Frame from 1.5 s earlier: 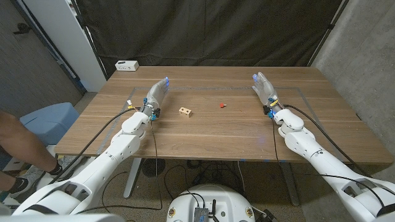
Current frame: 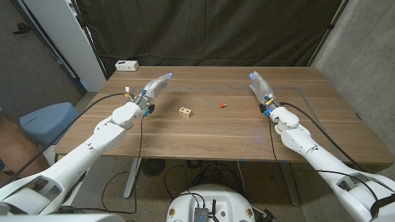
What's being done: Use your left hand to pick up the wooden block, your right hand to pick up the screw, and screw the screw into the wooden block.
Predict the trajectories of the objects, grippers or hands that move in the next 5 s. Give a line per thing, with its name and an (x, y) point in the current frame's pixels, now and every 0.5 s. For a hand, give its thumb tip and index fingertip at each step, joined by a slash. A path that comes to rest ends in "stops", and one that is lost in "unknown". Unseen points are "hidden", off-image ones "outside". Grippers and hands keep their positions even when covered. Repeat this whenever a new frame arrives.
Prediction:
left robot hand: (169, 77)/(171, 75) (172, 79)/(174, 74) (175, 82)/(177, 74) (178, 85)/(180, 76) (179, 90)/(185, 79) (178, 96)/(186, 83) (177, 102)/(188, 88) (177, 106)/(189, 91) (178, 108)/(189, 93) (180, 110)/(189, 96) (180, 113)/(190, 100)

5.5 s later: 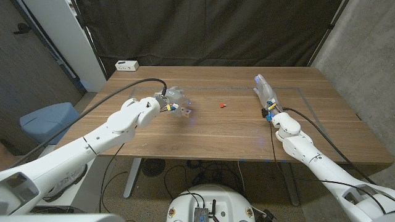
left robot hand: (180, 116)/(190, 103) (180, 117)/(190, 104) (180, 117)/(190, 105) (181, 117)/(191, 107) (182, 117)/(191, 108) (182, 117)/(190, 109) (182, 118)/(189, 109) (182, 117)/(189, 109) (182, 118)/(187, 110) stops

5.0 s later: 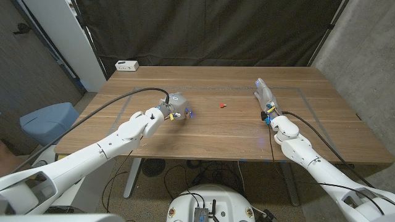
wooden block with holes: (185, 113) (185, 111) (186, 107) (188, 102) (189, 97) (192, 91) (194, 87) stops
left robot hand: (181, 118)/(186, 111) (182, 116)/(186, 107) (183, 112)/(187, 103) (185, 107)/(189, 99) (188, 102)/(190, 94) (190, 96)/(192, 89) (192, 91)/(194, 84) (194, 89)/(196, 82) stops
right robot hand: (259, 79)/(257, 82) (258, 76)/(255, 79) (255, 74)/(253, 76) (250, 73)/(250, 74) (246, 73)/(246, 72) (241, 74)/(243, 72) (238, 76)/(241, 72) (235, 79)/(239, 73) (234, 81)/(237, 74) (234, 85)/(236, 75) (233, 89)/(234, 78)

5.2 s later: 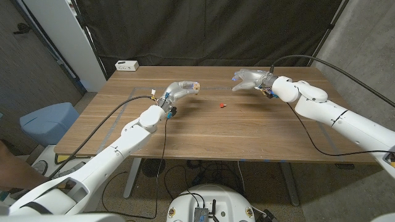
wooden block with holes: (196, 88) (197, 89) (199, 91) (201, 94) (200, 96) stops
left robot hand: (195, 91)/(196, 84) (196, 92)/(197, 86) (198, 94)/(199, 88) (199, 97)/(201, 91) (199, 99)/(200, 93) stops
right robot hand: (233, 90)/(233, 79) (230, 93)/(230, 81) (228, 95)/(226, 84) (226, 98)/(225, 86) (226, 101)/(225, 89) (225, 104)/(222, 92) (223, 105)/(220, 93) (223, 106)/(219, 94) (223, 107)/(219, 96) (223, 108)/(219, 98) (223, 108)/(219, 100)

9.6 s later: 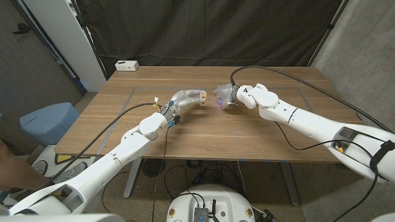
wooden block with holes: (203, 97) (203, 97) (203, 97) (204, 97) (205, 97) (205, 97) (205, 96) (206, 95) (209, 94) (210, 94) (212, 93)
red-headed screw: (222, 105) (222, 105) (222, 105) (222, 105) (221, 103) (221, 100) (222, 96) (224, 93) (226, 88) (229, 84) (232, 81)
left robot hand: (202, 100)/(202, 94) (202, 100)/(202, 94) (203, 100)/(203, 94) (203, 101)/(203, 94) (204, 101)/(204, 94) (204, 101)/(204, 94) (204, 100)/(204, 93) (206, 98)/(206, 92) (208, 98)/(208, 92) (210, 97)/(210, 91) (212, 97)/(212, 90)
right robot hand: (223, 109)/(219, 102) (223, 109)/(219, 102) (223, 108)/(219, 102) (222, 108)/(219, 102) (222, 106)/(219, 100) (222, 104)/(220, 97) (223, 100)/(221, 93) (225, 96)/(223, 90) (226, 92)/(226, 85) (228, 87)/(229, 81) (231, 84)/(232, 77)

